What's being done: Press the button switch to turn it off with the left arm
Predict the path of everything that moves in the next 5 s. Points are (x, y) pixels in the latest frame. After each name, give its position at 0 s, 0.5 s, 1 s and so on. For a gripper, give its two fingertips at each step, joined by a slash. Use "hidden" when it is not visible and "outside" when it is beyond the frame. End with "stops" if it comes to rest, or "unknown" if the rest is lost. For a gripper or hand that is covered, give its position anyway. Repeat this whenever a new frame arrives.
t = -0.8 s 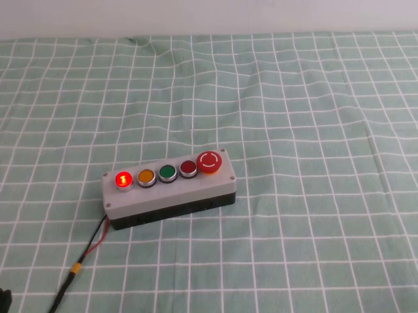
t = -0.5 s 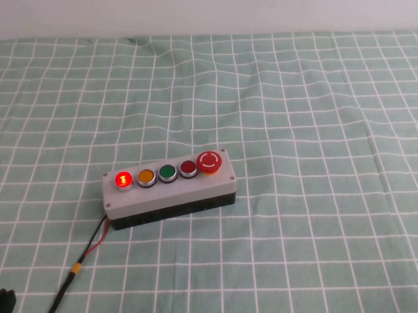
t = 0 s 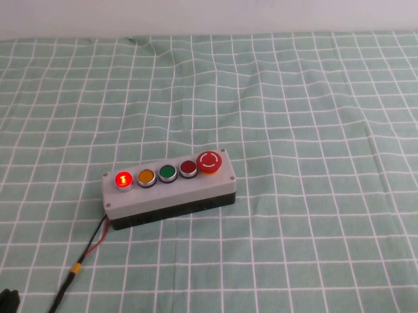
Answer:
robot's left gripper: (14, 300)/(14, 300) (2, 266)/(2, 266) outside outside outside outside (27, 161)/(27, 161) (81, 165)/(81, 165) (119, 170)/(119, 170) (128, 173)/(128, 173) (98, 80)/(98, 80)

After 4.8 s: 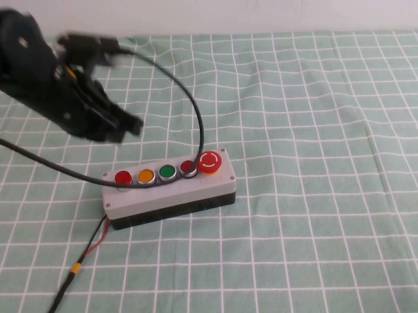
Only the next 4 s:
robot's left gripper: (122, 141)/(122, 141) (26, 46)/(26, 46) outside outside outside outside (13, 261)/(13, 261) (28, 293)/(28, 293) (30, 303)/(30, 303)

